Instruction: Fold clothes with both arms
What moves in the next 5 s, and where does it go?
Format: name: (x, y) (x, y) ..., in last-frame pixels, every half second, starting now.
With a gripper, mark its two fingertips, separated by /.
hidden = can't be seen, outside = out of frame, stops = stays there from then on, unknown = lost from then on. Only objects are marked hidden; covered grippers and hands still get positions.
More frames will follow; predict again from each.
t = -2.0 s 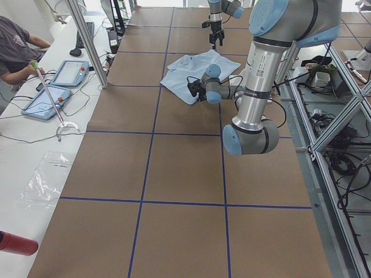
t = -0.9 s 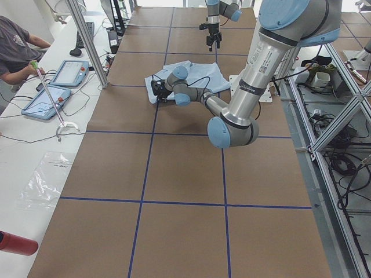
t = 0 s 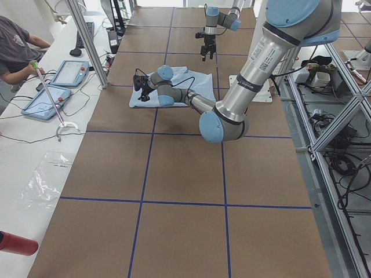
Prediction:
robot's left gripper: (138, 99)/(137, 89) (142, 99)/(140, 89) (142, 100)/(141, 89) (143, 100)/(141, 89) (143, 100)/(142, 89) (144, 99)/(142, 89) (162, 98)/(159, 88) (191, 102)/(187, 93) (207, 106)/(202, 97) (210, 105)/(206, 98) (211, 105)/(207, 99)
robot's right gripper: (204, 62)/(211, 60) (203, 71)/(211, 69) (204, 77)/(213, 75) (203, 79)/(212, 77) (206, 80)/(210, 79) (207, 79)/(208, 78) stops

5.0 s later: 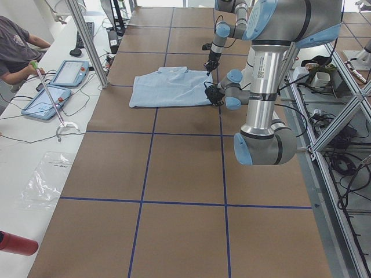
light blue shirt: (172, 89) (172, 89) (172, 89) (172, 88) (172, 88) (174, 87) (174, 86) (168, 87) (164, 88) (162, 88) (159, 87)
robot's left gripper: (211, 105)/(207, 99) (213, 105)/(209, 98) (215, 105)/(211, 98) (217, 105)/(213, 99) (215, 100)/(215, 100) (215, 90)/(215, 90) (211, 71)/(211, 71) (188, 69)/(188, 69) (174, 73)/(174, 73) (152, 84)/(152, 84) (140, 97)/(140, 97)
robot's right gripper: (208, 76)/(208, 76) (208, 76)/(208, 76) (208, 76)/(208, 76) (208, 76)/(208, 76) (208, 76)/(208, 76) (208, 71)/(208, 71) (203, 58)/(203, 58) (184, 56)/(184, 56) (171, 59)/(171, 59) (152, 66)/(153, 66) (145, 72)/(146, 72)

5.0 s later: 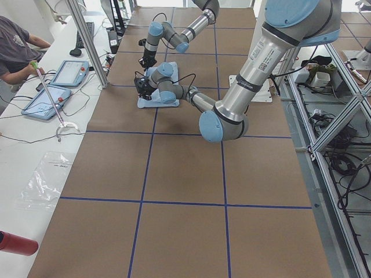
robot's left gripper: (140, 96)/(140, 96) (135, 106)/(133, 98) (128, 113)/(129, 100) (115, 137)/(123, 124) (105, 159)/(117, 144) (112, 162)/(124, 144) (119, 167)/(132, 150) (115, 166)/(129, 149) (118, 158)/(133, 143) (123, 154)/(138, 139) (124, 157)/(139, 141)
robot's right gripper: (145, 72)/(146, 72) (139, 70)/(147, 68) (139, 51)/(146, 47) (146, 26)/(149, 20) (155, 5)/outside (164, 4)/outside (164, 7)/(164, 3) stops

